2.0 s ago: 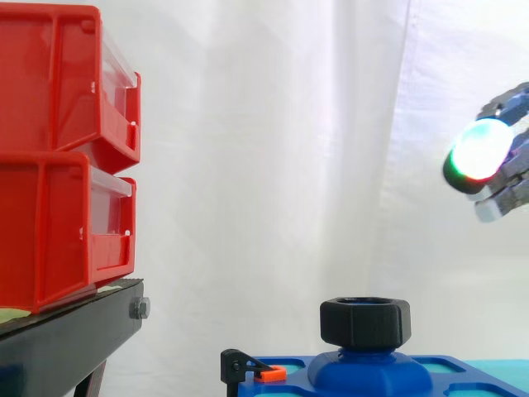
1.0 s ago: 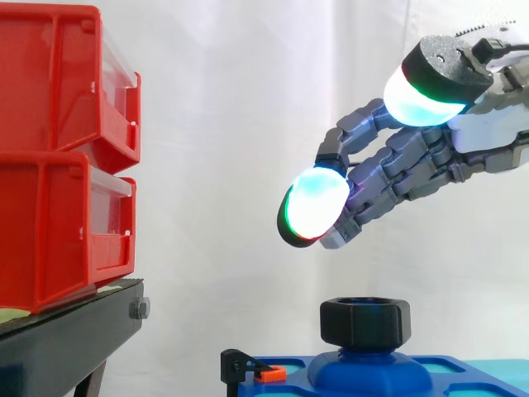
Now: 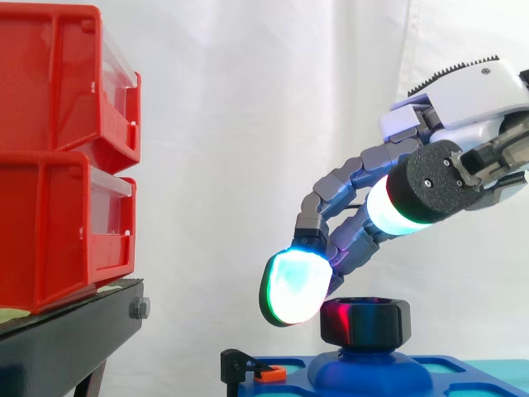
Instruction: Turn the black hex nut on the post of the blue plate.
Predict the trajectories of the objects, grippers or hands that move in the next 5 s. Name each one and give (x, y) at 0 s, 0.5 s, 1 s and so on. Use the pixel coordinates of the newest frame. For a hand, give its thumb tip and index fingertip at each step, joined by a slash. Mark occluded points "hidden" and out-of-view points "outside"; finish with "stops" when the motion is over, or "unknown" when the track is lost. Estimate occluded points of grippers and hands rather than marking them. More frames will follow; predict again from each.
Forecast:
robot hand with glowing fingertips: (374, 218)/(288, 321) (387, 240)/(300, 329) (393, 241)/(324, 325) (372, 199)/(295, 281) (359, 216)/(278, 300) (371, 245)/(286, 332) (389, 262)/(300, 347) (389, 253)/(300, 337) (388, 244)/(304, 324) (378, 223)/(296, 303) (365, 200)/(283, 279)

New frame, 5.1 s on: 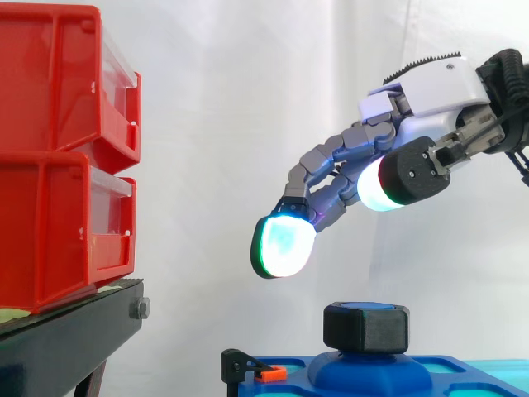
robot hand with glowing fingertips: (363, 195)/(280, 274) (352, 219)/(269, 300) (366, 235)/(285, 318) (379, 249)/(300, 332) (384, 251)/(308, 329) (386, 249)/(312, 322) (373, 236)/(297, 308) (364, 236)/(284, 310) (371, 252)/(288, 327) (382, 271)/(297, 346) (385, 275)/(299, 345)

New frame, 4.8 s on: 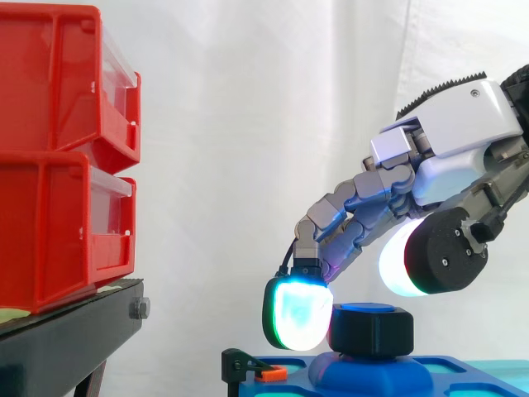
robot hand with glowing fingertips: (384, 275)/(300, 347) (387, 275)/(297, 342) (388, 268)/(304, 335) (379, 256)/(298, 322) (370, 247)/(288, 314) (364, 251)/(281, 320) (375, 270)/(289, 339) (385, 280)/(298, 347) (388, 280)/(301, 343) (388, 270)/(315, 335) (369, 248)/(300, 329)

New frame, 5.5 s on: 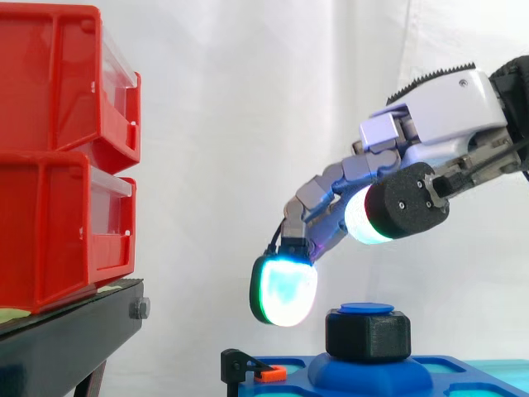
robot hand with glowing fingertips: (350, 226)/(284, 323) (355, 234)/(290, 334) (360, 242)/(295, 345) (365, 244)/(300, 345) (369, 244)/(305, 338) (370, 237)/(307, 328) (358, 215)/(293, 309) (350, 219)/(286, 314) (354, 232)/(290, 327) (360, 239)/(295, 332) (367, 246)/(299, 337)

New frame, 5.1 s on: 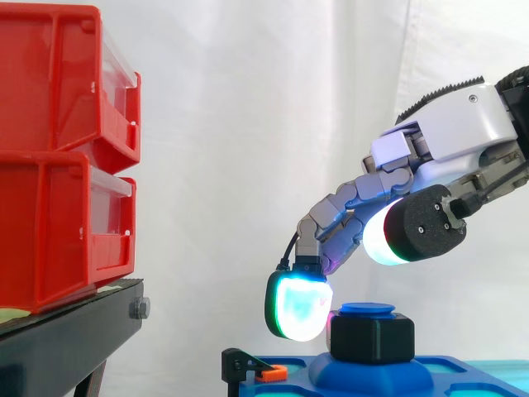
robot hand with glowing fingertips: (368, 247)/(300, 338) (365, 229)/(302, 325) (357, 201)/(296, 305) (353, 229)/(288, 327) (375, 272)/(303, 353) (383, 288)/(309, 363) (384, 290)/(309, 362) (381, 298)/(305, 362) (389, 318)/(303, 359) (403, 344)/(303, 358) (405, 359)/(302, 358)

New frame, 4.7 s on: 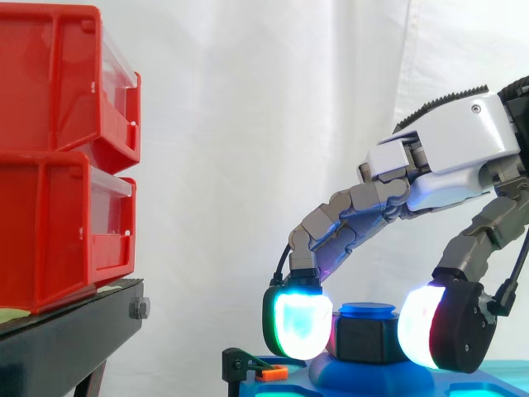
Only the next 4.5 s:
robot hand with glowing fingertips: (409, 355)/(303, 357) (404, 363)/(302, 359) (404, 370)/(301, 361) (405, 373)/(301, 361) (405, 373)/(304, 360) (402, 371)/(303, 358) (392, 341)/(288, 336) (381, 305)/(269, 309) (422, 255)/(307, 262) (498, 195)/(382, 202)

